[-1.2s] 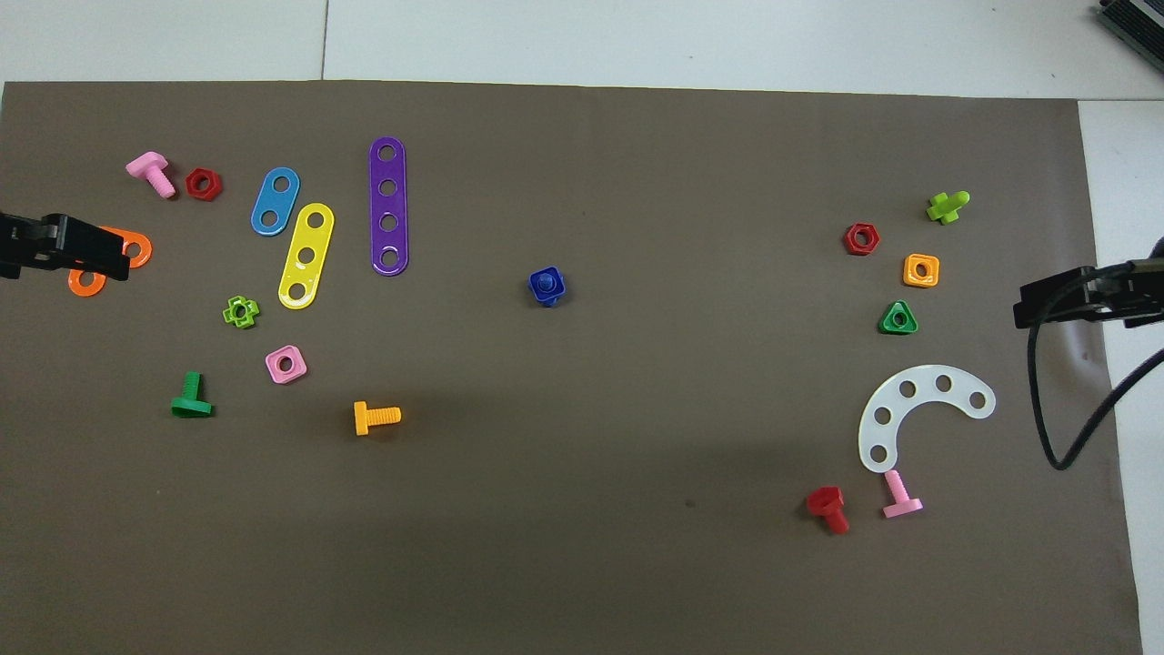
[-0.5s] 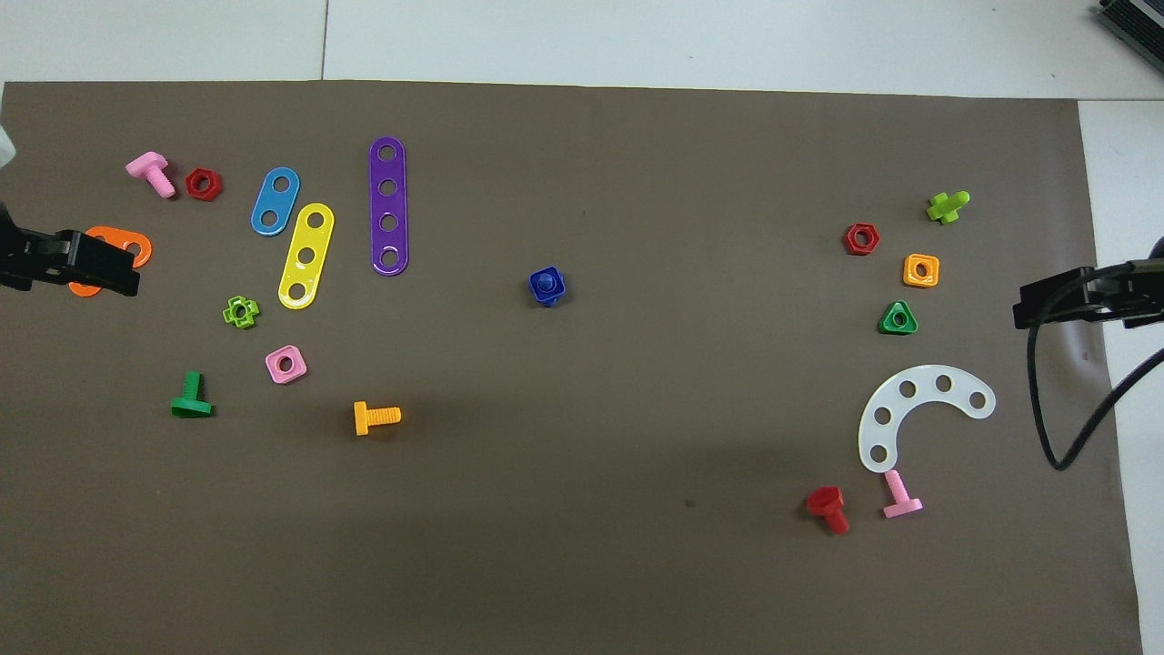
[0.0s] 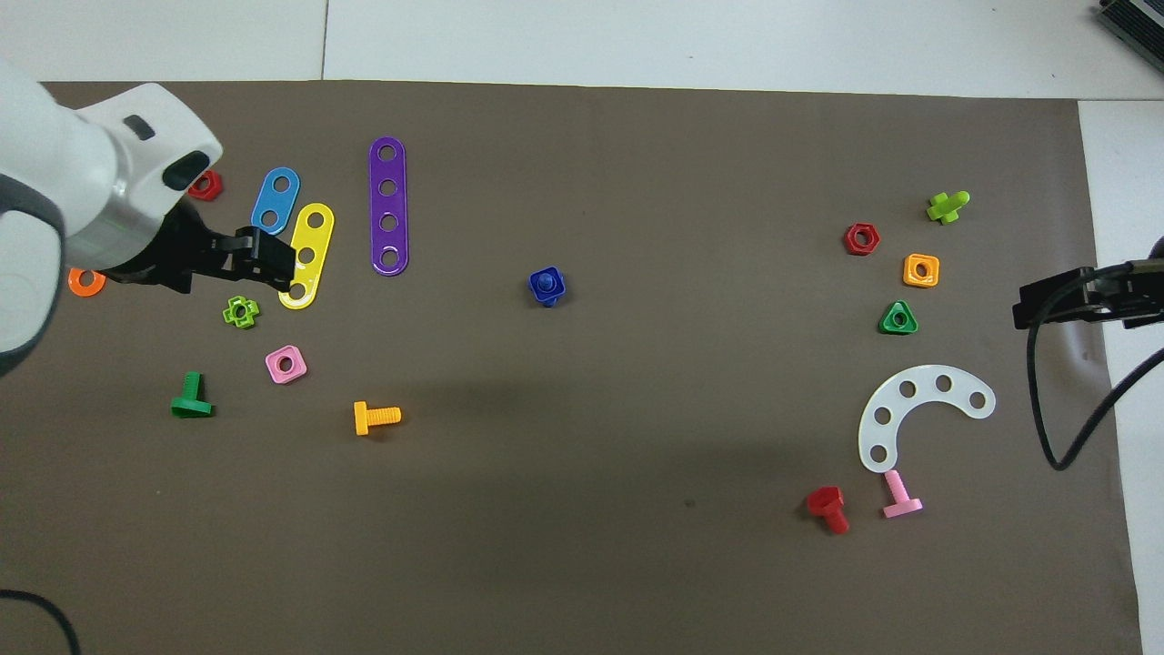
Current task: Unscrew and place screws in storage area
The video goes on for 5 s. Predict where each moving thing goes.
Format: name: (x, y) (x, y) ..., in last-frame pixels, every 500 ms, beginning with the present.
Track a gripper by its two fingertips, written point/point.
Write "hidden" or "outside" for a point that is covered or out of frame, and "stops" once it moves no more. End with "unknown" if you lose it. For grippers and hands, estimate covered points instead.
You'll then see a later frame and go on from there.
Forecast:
blue square nut: (547, 284) (547, 284) (547, 284) (547, 284) (547, 284) (547, 284) hidden (438, 240) (420, 259) (388, 293) (364, 318)
robot's left gripper: (275, 277)/(181, 279) (445, 238)/(368, 258) (552, 242)/(494, 267) (564, 252)/(518, 269) (563, 263)/(524, 277) (558, 266)/(529, 276) (554, 268)/(525, 279) (506, 235)/(475, 250) (371, 248)/(337, 255) (366, 297)/(335, 299) (366, 289)/(300, 294)
robot's right gripper: (1129, 314)/(1026, 315) (1129, 314)/(1026, 315) (1129, 315)/(1026, 316) (1128, 316)/(1025, 317) (1127, 318)/(1024, 318) (1127, 321)/(1025, 321) (1128, 316)/(1025, 316) (1101, 301)/(999, 304) (839, 268)/(752, 262) (617, 263)/(547, 257) (578, 263)/(514, 259)

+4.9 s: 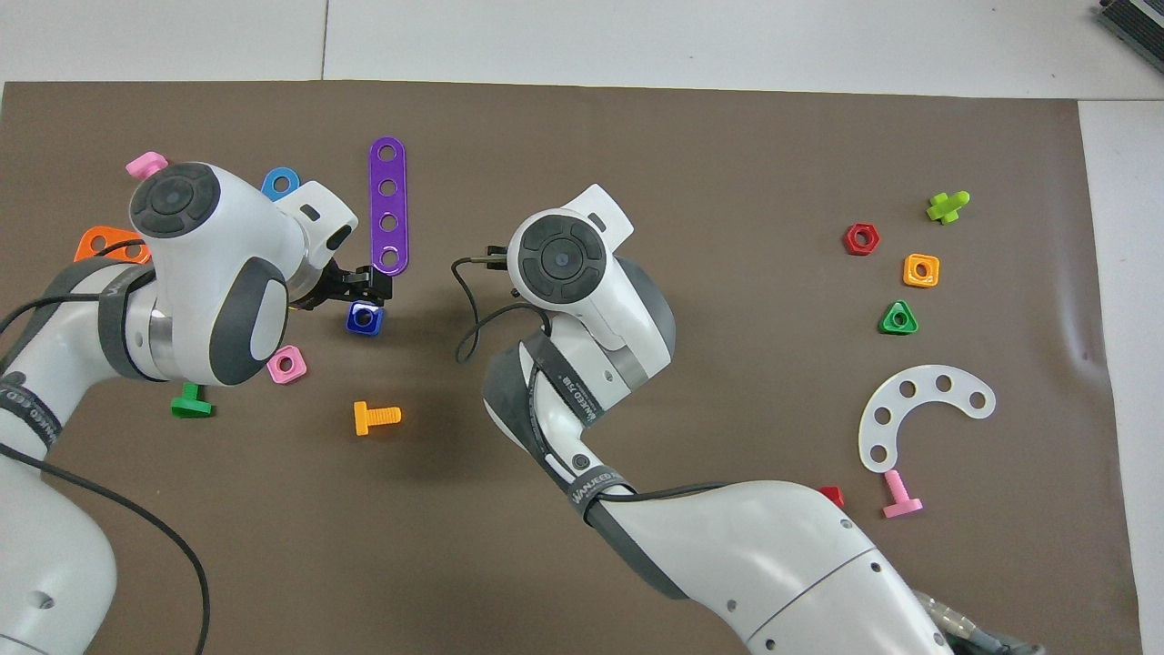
blue triangular-head screw: hidden hidden hidden hidden hidden (793, 278) (847, 319) stops
robot's left gripper: (375, 292)/(311, 297) (263, 274)/(190, 277) (148, 261)/(62, 265) (113, 254)/(17, 257) (89, 245)/outside (86, 243)/outside (88, 230)/outside (84, 227)/outside (110, 242)/(12, 238) (118, 256)/(22, 252) (115, 251)/(19, 247)
robot's right gripper: (578, 262)/(513, 257) (568, 275)/(517, 275) (560, 273)/(530, 274) (552, 271)/(540, 272) (616, 233)/(603, 233) (816, 254)/(802, 255) (859, 298)/(847, 299) (856, 303)/(844, 304) (882, 289)/(834, 291) (1011, 265)/(928, 263) (1160, 330)/(1054, 323)

